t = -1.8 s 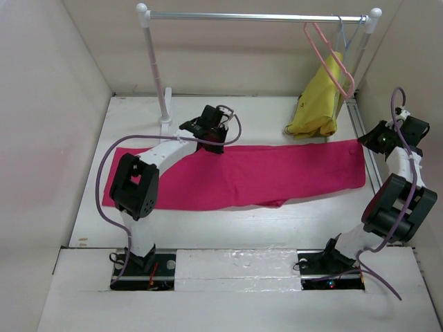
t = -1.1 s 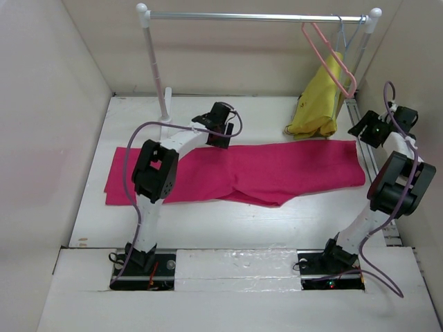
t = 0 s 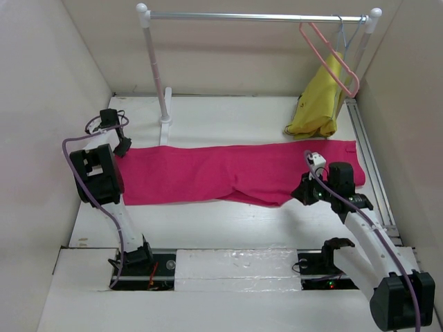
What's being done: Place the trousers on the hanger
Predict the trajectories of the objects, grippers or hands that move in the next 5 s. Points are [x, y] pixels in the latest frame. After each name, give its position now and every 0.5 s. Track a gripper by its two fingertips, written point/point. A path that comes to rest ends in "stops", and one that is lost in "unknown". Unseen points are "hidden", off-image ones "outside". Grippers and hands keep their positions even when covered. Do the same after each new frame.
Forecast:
magenta trousers: [235, 174] [235, 174] [235, 174] [235, 173] [235, 171] [235, 171] [234, 172] [225, 181] [224, 182] [224, 182] [208, 185]
robot's left gripper: [123, 154]/[126, 151] [119, 159]/[122, 154] [121, 159]/[122, 158] [116, 151]/[117, 150] [116, 142]/[117, 141] [120, 144]/[131, 135] [161, 173]/[168, 164] [147, 184]/[151, 173] [190, 165]/[191, 164] [211, 181]/[213, 181] [198, 179]/[200, 179]
robot's right gripper: [290, 193]/[290, 193] [290, 196]/[290, 196] [291, 196]/[291, 196] [290, 195]/[290, 195] [291, 192]/[291, 192] [295, 186]/[308, 183] [288, 188]/[295, 188] [285, 201]/[297, 205] [326, 186]/[340, 202] [343, 181]/[351, 194] [319, 178]/[320, 178]

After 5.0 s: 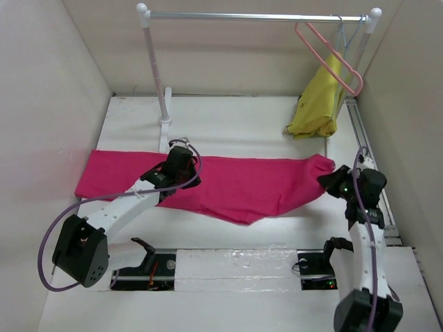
magenta trousers: [208, 185] [201, 186] [224, 187] [214, 193] [202, 199] [189, 205] [188, 205] [188, 203] stops
robot's left gripper: [198, 179]/[200, 179] [198, 200]/[200, 199] [236, 216]/[237, 216] [227, 173]/[229, 172] [110, 110]/[112, 107] [143, 144]/[149, 138] [172, 189]/[177, 185] [172, 174]/[177, 170] [215, 179]/[220, 178] [215, 190]/[219, 189] [211, 178]/[216, 176]
robot's right gripper: [319, 178]/[320, 178] [279, 155]/[281, 155] [312, 105]/[313, 105] [266, 114]/[267, 114] [146, 165]/[155, 155] [219, 185]/[219, 185] [251, 195]/[254, 194] [262, 178]/[264, 177] [249, 227]/[249, 227] [245, 199]/[245, 199] [242, 168]/[242, 168]

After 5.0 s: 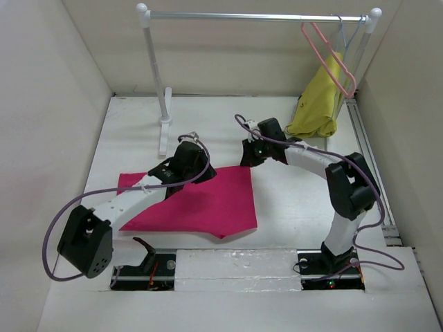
pink hanger: [329, 58] [329, 58] [329, 58] [323, 54] [314, 48] [318, 61] [300, 100] [286, 122] [281, 144] [277, 182] [270, 203]
robot's left gripper: [211, 174]/[215, 172] [209, 165]/[214, 164] [202, 165]/[204, 164] [201, 166]/[207, 166] [200, 166]/[209, 166] [221, 120]/[234, 119] [251, 119]/[262, 116] [284, 141]/[296, 138] [287, 140]/[293, 138] [277, 180]/[279, 180] [269, 208]/[270, 208]
robot's right gripper: [240, 164]/[241, 164] [329, 48]/[329, 48] [340, 73]/[362, 65] [336, 81]/[346, 77] [326, 76]/[326, 76] [329, 81]/[329, 81] [312, 121]/[312, 121] [298, 153]/[298, 153] [294, 163]/[294, 163] [285, 193]/[302, 180] [278, 206]/[278, 206]

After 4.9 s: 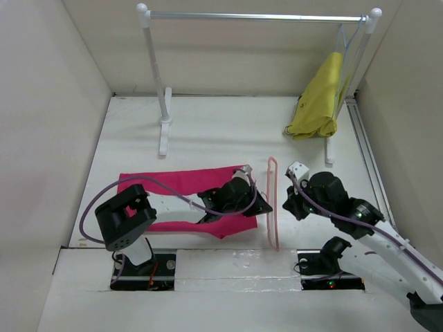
magenta trousers: [187, 201] [187, 201] [187, 201] [185, 201] [205, 197] [235, 195] [239, 195] [238, 196] [238, 197] [239, 200] [240, 202]
pink hanger: [272, 203] [264, 203] [258, 204] [254, 203] [256, 203] [251, 205] [247, 199] [243, 193] [238, 193] [236, 197] [234, 199]
robot's left gripper: [271, 209]/[273, 208] [257, 212]/[259, 211] [257, 211]/[259, 210] [250, 209]/[251, 208] [255, 208]/[257, 207] [246, 209]/[248, 209] [245, 206]/[247, 205] [236, 196]/[239, 195] [231, 198]/[233, 197] [230, 201]/[232, 201] [225, 204]/[227, 204]
robot's right gripper: [282, 205]/[282, 205] [264, 200]/[264, 200] [252, 203]/[256, 201] [243, 201]/[247, 199] [257, 194]/[257, 194] [298, 180]/[309, 179] [292, 197]/[298, 196] [296, 202]/[296, 202] [298, 202]/[298, 202] [303, 200]/[303, 200] [304, 203]/[304, 203]

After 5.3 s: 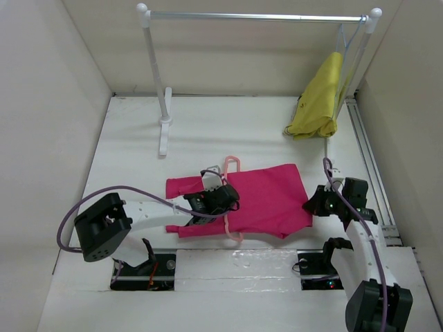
magenta trousers: [240, 202] [228, 202] [234, 191] [231, 186] [227, 182] [227, 180] [226, 174] [222, 157] [228, 148] [267, 126] [287, 125]
pink hanger: [232, 199] [228, 192] [233, 176] [230, 168] [227, 163] [228, 161] [227, 155] [218, 143] [232, 129] [270, 88] [280, 86]
robot's left gripper: [224, 203]/[227, 202] [225, 193]/[227, 193] [232, 173]/[235, 173] [229, 170]/[231, 170] [223, 164]/[226, 164] [222, 163]/[224, 162] [227, 160]/[229, 159] [224, 155]/[226, 154] [224, 135]/[233, 132] [201, 135]/[208, 132] [198, 157]/[205, 155]
robot's right gripper: [305, 205]/[305, 205] [298, 186]/[310, 183] [243, 197]/[251, 188] [223, 190]/[232, 187] [216, 186]/[222, 183] [214, 186]/[218, 184] [210, 193]/[214, 190] [217, 190]/[217, 190] [226, 169]/[227, 169] [276, 103]/[277, 103] [296, 86]/[296, 86]

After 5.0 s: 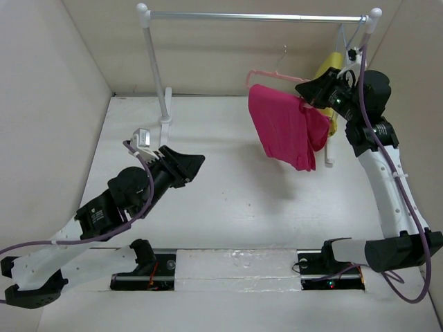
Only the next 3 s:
magenta trousers: [288, 125] [307, 109] [306, 97] [275, 102] [295, 68] [280, 91] [287, 81]
pink hanger: [280, 86] [309, 61] [312, 55] [292, 63] [299, 45] [290, 59] [296, 54]
robot's left gripper: [198, 158]/[204, 156] [200, 161]/[207, 159] [202, 162]/[209, 160] [202, 166]/[213, 163] [192, 165]/[217, 158] [201, 187]/[227, 181] [199, 188]/[222, 180]
robot's right gripper: [297, 85]/[297, 85] [331, 63]/[331, 63] [327, 54]/[327, 54] [293, 62]/[304, 66] [327, 66]/[354, 69] [293, 168]/[311, 155] [295, 202]/[313, 190]

